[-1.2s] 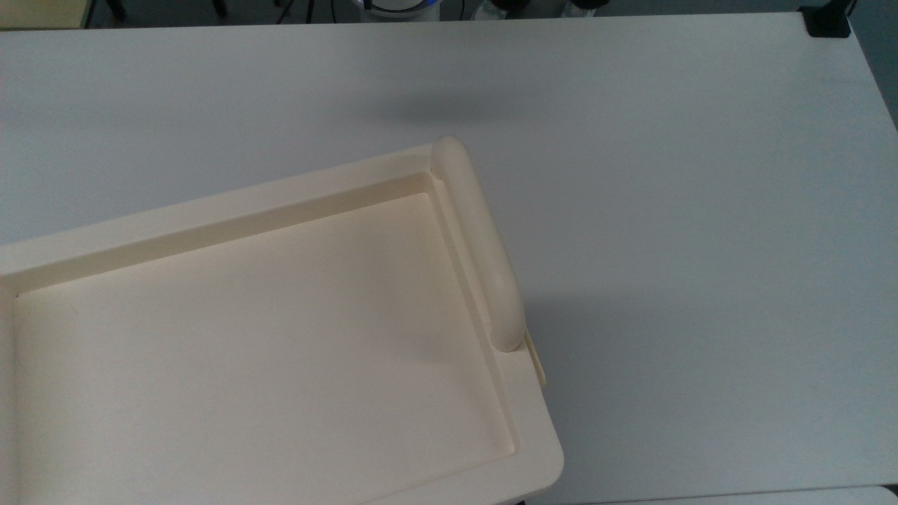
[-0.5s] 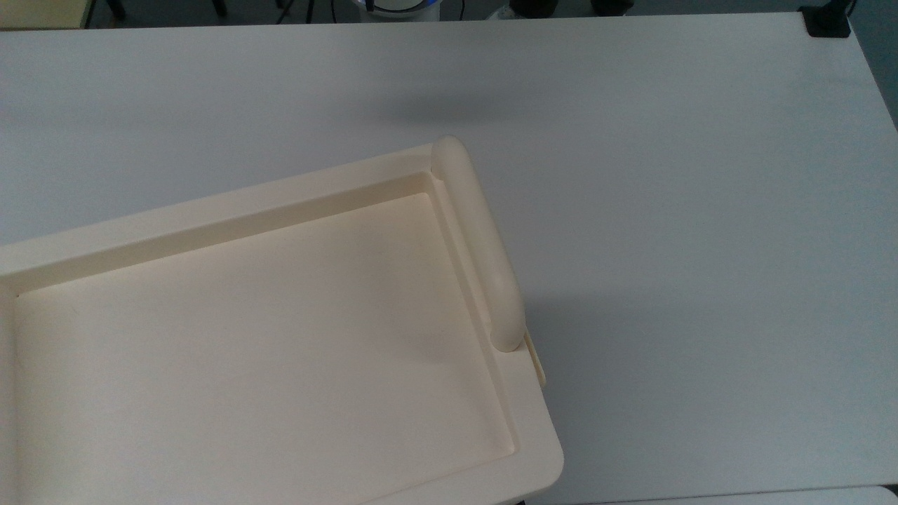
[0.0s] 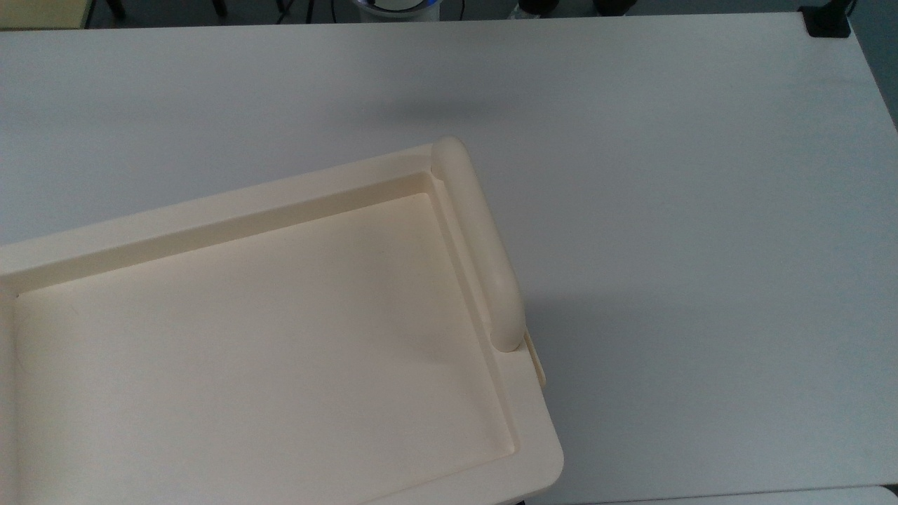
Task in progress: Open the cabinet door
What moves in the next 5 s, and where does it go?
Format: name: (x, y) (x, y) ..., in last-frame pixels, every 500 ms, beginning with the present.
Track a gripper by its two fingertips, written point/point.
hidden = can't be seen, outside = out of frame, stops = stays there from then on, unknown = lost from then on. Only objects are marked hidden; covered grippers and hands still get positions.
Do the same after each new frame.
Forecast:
gripper: (307, 22)/(387, 6) (289, 40)/(374, 17) (295, 97)/(362, 81) (325, 138)/(378, 127) (357, 188)/(401, 179) (356, 225)/(399, 217) (385, 223)/(400, 220) (384, 222)/(399, 219) (376, 207)/(391, 203) (358, 191)/(381, 186) (227, 124)/(296, 106)

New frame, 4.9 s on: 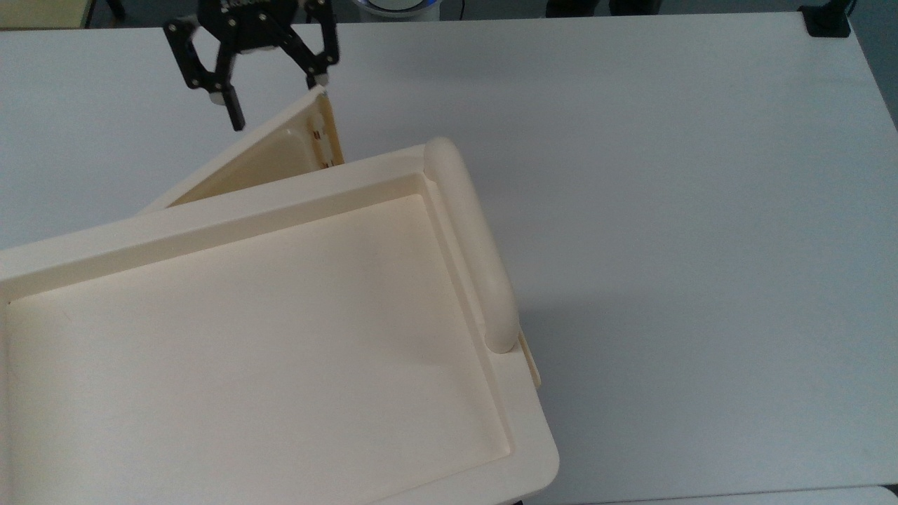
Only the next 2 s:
cream cabinet door: (227, 208) (144, 179) (76, 189) (40, 214) (35, 219)
gripper: (257, 142)/(326, 125) (115, 81)/(184, 67) (68, 47)/(144, 33) (106, 20)/outside (197, 13)/(270, 0)

